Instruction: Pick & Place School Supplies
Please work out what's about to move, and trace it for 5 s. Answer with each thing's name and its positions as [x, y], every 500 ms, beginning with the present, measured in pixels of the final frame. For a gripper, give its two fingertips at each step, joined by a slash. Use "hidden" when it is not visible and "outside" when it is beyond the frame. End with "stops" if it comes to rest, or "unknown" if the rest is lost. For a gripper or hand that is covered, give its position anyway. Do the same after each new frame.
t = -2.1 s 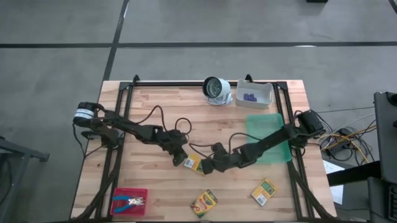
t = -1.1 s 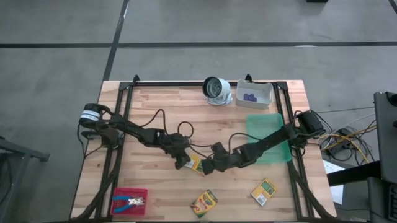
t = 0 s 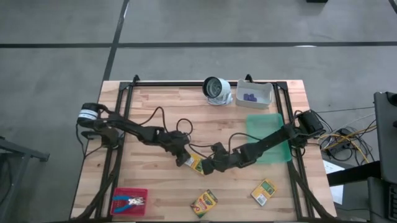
robot's right gripper: [202, 164]/[204, 163] [202, 164]/[204, 163] [202, 163]/[204, 163] [204, 166]/[205, 165] [203, 167]/[206, 164] [202, 167]/[207, 164] [202, 167]/[207, 164] [202, 167]/[207, 164] [202, 168]/[207, 164] [202, 170]/[208, 167] [206, 168]/[212, 166]

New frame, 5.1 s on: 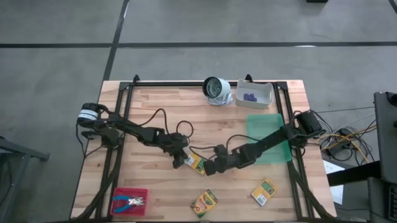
robot's right gripper: [206, 168]/[212, 166] [203, 167]/[209, 166] [203, 166]/[209, 164] [202, 165]/[208, 164] [202, 165]/[208, 164] [202, 165]/[208, 164] [203, 165]/[209, 164] [204, 165]/[210, 164] [199, 171]/[204, 170] stops

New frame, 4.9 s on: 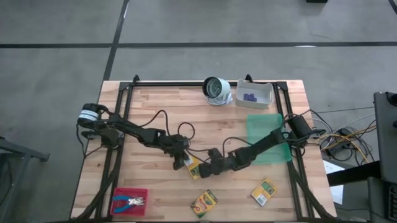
yellow crayon box: [194, 167] [194, 167] [194, 167] [193, 167] [192, 166] [197, 162] [206, 153] [227, 141] [251, 129] [263, 128] [264, 136]
robot's left gripper: [188, 158]/[188, 159] [188, 158]/[188, 159] [188, 158]/[189, 159] [190, 156]/[190, 158] [190, 152]/[190, 154] [182, 142]/[182, 143] [175, 140]/[175, 142] stops
robot's right gripper: [199, 171]/[202, 170] [200, 170]/[201, 170] [200, 170]/[200, 170] [200, 169]/[200, 169] [200, 170]/[200, 170] [199, 169]/[199, 169] [209, 160]/[209, 159] [234, 143]/[234, 143] [255, 135]/[255, 135] [269, 137]/[270, 137] [272, 139]/[272, 139]

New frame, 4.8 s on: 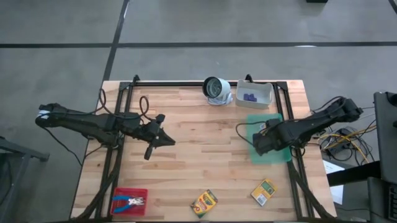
yellow crayon box: [265, 133] [263, 140] [263, 141] [263, 141] [263, 141] [263, 141] [263, 141] [263, 141] [263, 141] [263, 141] hidden
robot's right gripper: [271, 139]/[271, 139] [269, 141]/[269, 141] [270, 145]/[270, 145] [270, 146]/[271, 146] [270, 146]/[270, 146] [271, 146]/[271, 146] [270, 146]/[270, 146] [268, 144]/[269, 144] [265, 144]/[273, 144] [262, 145]/[274, 144] [251, 149]/[260, 143]

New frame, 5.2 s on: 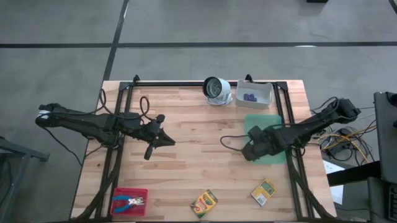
robot's right gripper: [247, 146]/[255, 139] [244, 147]/[249, 142] [245, 166]/[251, 161] [258, 181]/[266, 177] [266, 188]/[274, 183] [268, 188]/[275, 183] [270, 187]/[277, 182] [270, 185]/[276, 181] [270, 186]/[276, 181] [269, 186]/[275, 181] [267, 187]/[272, 182]

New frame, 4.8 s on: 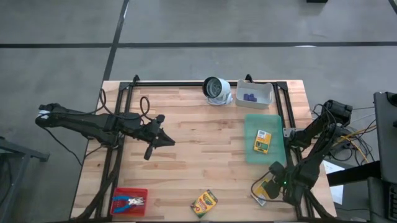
yellow crayon box: [264, 192] [264, 192] [264, 192] [264, 192] [263, 193] [262, 191] [261, 184] [258, 167] [258, 151] [263, 140] [264, 140]
robot's right gripper: [268, 187]/[274, 182] [267, 186]/[272, 180] [266, 187]/[270, 182] [267, 187]/[268, 185] [268, 186]/[268, 186] [266, 186]/[266, 185] [268, 179]/[268, 179] [268, 160]/[268, 160] [268, 147]/[268, 147] [276, 134]/[276, 134] [274, 133]/[274, 133]

